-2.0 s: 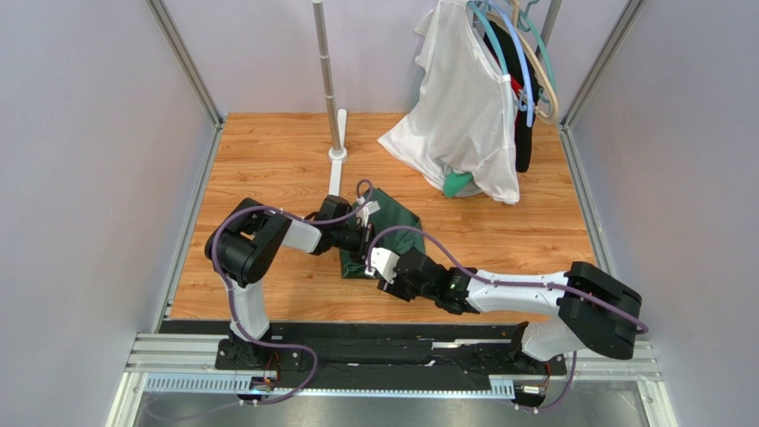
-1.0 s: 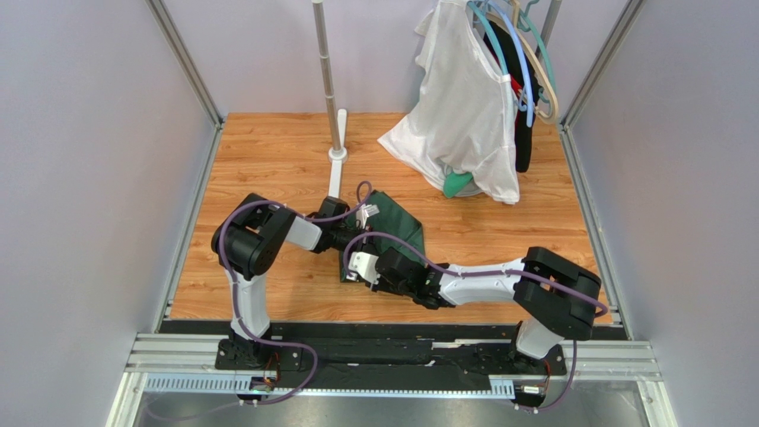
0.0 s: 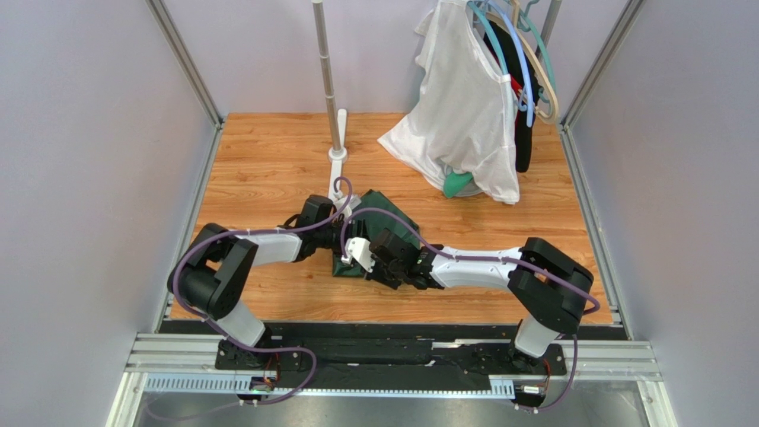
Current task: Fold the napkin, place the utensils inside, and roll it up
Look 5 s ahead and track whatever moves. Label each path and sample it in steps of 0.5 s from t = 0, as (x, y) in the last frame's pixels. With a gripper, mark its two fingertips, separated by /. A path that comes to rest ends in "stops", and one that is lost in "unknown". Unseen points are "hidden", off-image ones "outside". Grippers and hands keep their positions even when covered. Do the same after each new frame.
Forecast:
dark green napkin: (375, 240) (374, 247) (375, 251) (377, 251) (380, 253) stops
robot's left gripper: (364, 254)/(378, 256) (336, 248)/(355, 248) (339, 245)/(355, 253) (356, 263)/(368, 274) (365, 271)/(377, 283) (377, 266)/(388, 280) (377, 269)/(388, 281) (366, 274)/(381, 288) (370, 273)/(384, 288) (374, 278)/(385, 291) (378, 283)/(381, 286)

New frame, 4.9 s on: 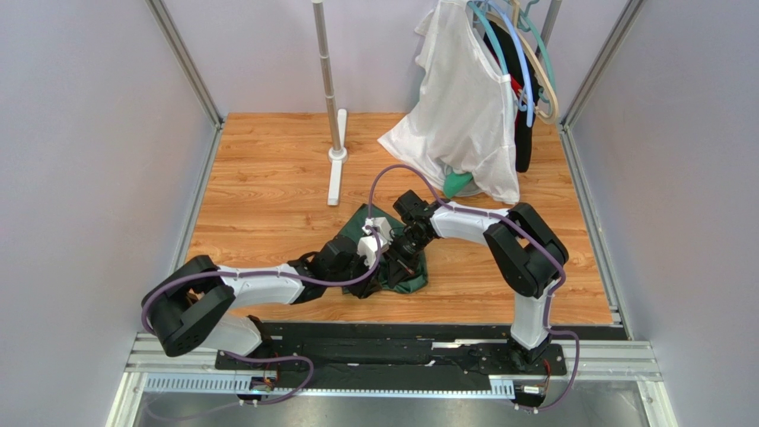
dark green napkin: (383, 255) (383, 255) (383, 255) (376, 254) (369, 254) (364, 254) stops
robot's right gripper: (391, 284)/(391, 284) (392, 283)/(393, 280) (415, 250)/(424, 242) (412, 263)/(422, 251) (402, 280)/(411, 264) (401, 280)/(411, 263) (398, 285)/(406, 268) (392, 276)/(400, 256) (383, 297)/(387, 278) (380, 291)/(383, 272) (376, 286)/(378, 272)

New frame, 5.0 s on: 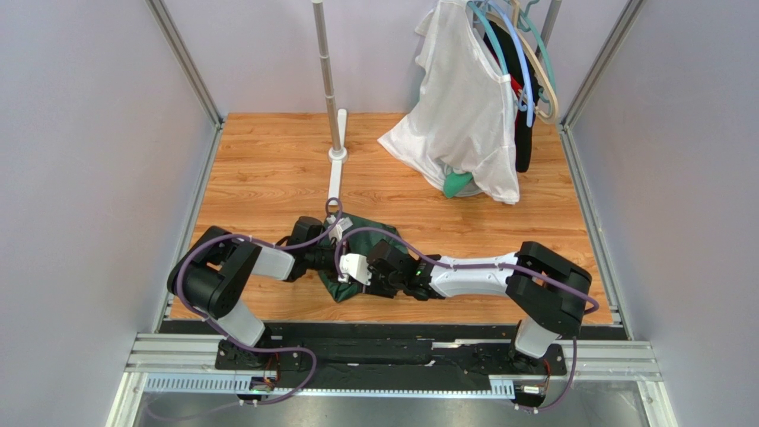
dark green napkin: (363, 254) (364, 251) (367, 252) (372, 251) (376, 249) (385, 248) (391, 251) (396, 253) (402, 256) stops
robot's left gripper: (368, 281)/(368, 281) (365, 278)/(367, 278) (342, 261)/(356, 262) (332, 260)/(347, 261) (334, 257)/(347, 257) (350, 248)/(361, 252) (347, 244)/(359, 250) (371, 262)/(379, 272) (386, 266)/(393, 277) (384, 275)/(392, 287) (388, 269)/(396, 282)
robot's right gripper: (376, 285)/(378, 273) (375, 282)/(375, 279) (369, 282)/(370, 280) (377, 284)/(377, 282) (378, 282)/(379, 280) (385, 280)/(386, 278) (389, 285)/(390, 283) (393, 285)/(394, 284) (400, 287)/(400, 286) stops

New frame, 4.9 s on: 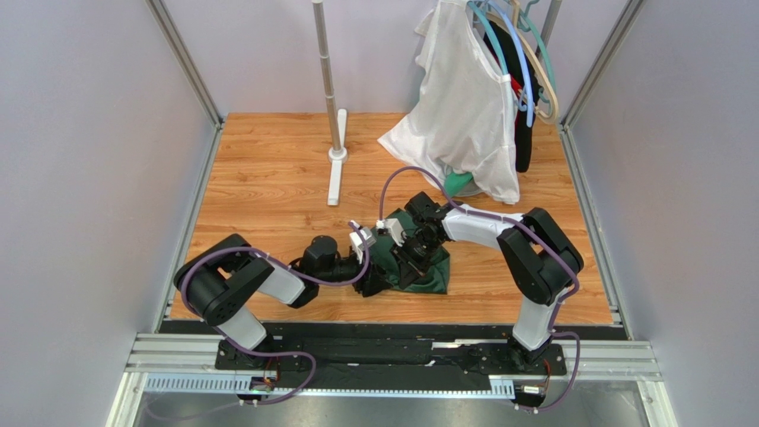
dark green napkin: (406, 257) (406, 257) (404, 256) (401, 254) (402, 255) (403, 255) (398, 256) (393, 258) (391, 259) stops
robot's left gripper: (386, 272)/(394, 284) (395, 275)/(402, 288) (397, 277)/(402, 285) (396, 279)/(398, 282) (400, 280)/(401, 281) (403, 280)/(404, 282) (402, 281)/(402, 283) (401, 284)/(402, 284) (401, 284)/(401, 285) (402, 286)/(402, 287) (393, 287)/(393, 288)
robot's right gripper: (402, 286)/(402, 285) (402, 285)/(402, 284) (402, 284)/(403, 283) (403, 277)/(407, 272) (421, 255)/(431, 252) (423, 247)/(439, 246) (422, 258)/(439, 258) (422, 260)/(440, 262) (432, 262)/(432, 262) (431, 256)/(450, 258) (429, 243)/(450, 243)

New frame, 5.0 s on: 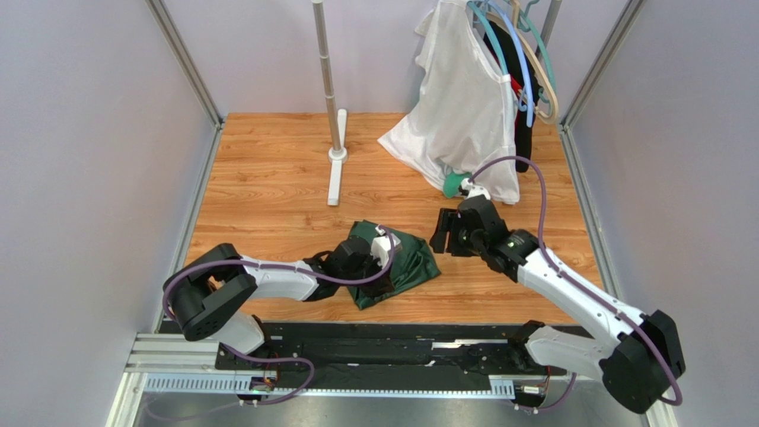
dark green napkin: (387, 262) (372, 263) (366, 265) (367, 266) (368, 264) (369, 261) (372, 258) (374, 255) (381, 244) (382, 249) (385, 255)
robot's left gripper: (393, 287)/(394, 288) (383, 284)/(383, 284) (379, 285)/(379, 285) (379, 286)/(379, 286) (377, 285)/(378, 285) (372, 285)/(378, 283) (364, 260)/(378, 260) (326, 251)/(347, 248) (316, 248)/(335, 244) (326, 240)/(342, 235) (333, 243)/(344, 243)
robot's right gripper: (431, 243)/(452, 244) (391, 265)/(405, 248) (386, 291)/(393, 269) (381, 300)/(383, 278) (378, 289)/(379, 283) (379, 286)/(379, 280) (380, 290)/(381, 286) (379, 290)/(380, 287) (375, 272)/(375, 270) (377, 271)/(378, 269) (379, 277)/(380, 275)

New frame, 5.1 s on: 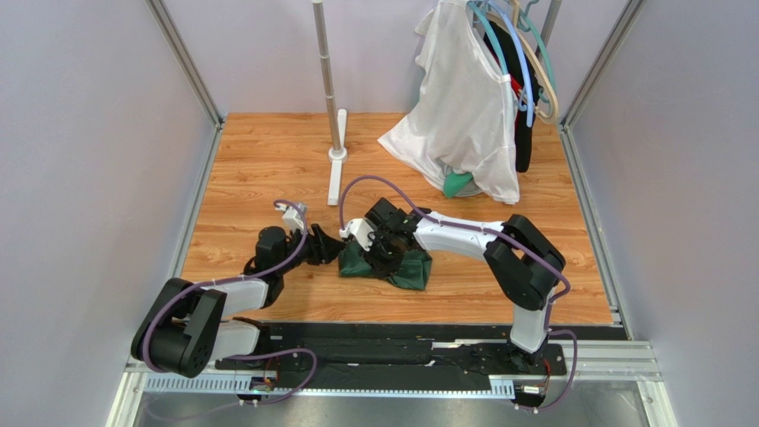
robot's left gripper: (334, 243)/(346, 243) (361, 252)/(369, 259) (371, 249)/(379, 258) (381, 264)/(388, 274) (375, 267)/(384, 276) (371, 270)/(376, 273) (377, 269)/(377, 269) (375, 269)/(375, 269) (365, 264)/(375, 269) (330, 254)/(348, 253) (334, 257)/(346, 255)
robot's right gripper: (380, 276)/(381, 275) (381, 275)/(382, 274) (384, 279)/(385, 278) (388, 276)/(388, 276) (389, 274)/(390, 273) (390, 274)/(390, 273) (390, 271)/(391, 270) (396, 257)/(402, 246) (408, 248)/(421, 241) (417, 255)/(430, 251) (416, 257)/(427, 254)

